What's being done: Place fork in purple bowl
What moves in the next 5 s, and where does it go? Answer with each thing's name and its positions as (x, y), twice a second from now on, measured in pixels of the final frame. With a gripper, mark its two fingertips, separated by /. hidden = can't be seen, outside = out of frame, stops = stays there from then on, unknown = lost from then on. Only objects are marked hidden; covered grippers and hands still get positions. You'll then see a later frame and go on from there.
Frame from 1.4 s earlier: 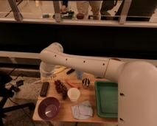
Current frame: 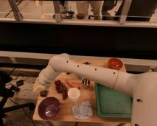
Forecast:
white plastic fork: (31, 90) (28, 97) (31, 103) (32, 105) (31, 106) (32, 107) (34, 110) (33, 111) (33, 111) (33, 115) hidden
robot's right gripper: (34, 91)/(33, 88) (32, 96)/(31, 93) (38, 100)/(38, 97) (36, 105)/(36, 102) (36, 105)/(36, 102) (38, 107)/(37, 104) (39, 110)/(38, 108) (38, 110)/(37, 108) (38, 113)/(37, 106) (39, 117)/(37, 101) (40, 117)/(37, 101)

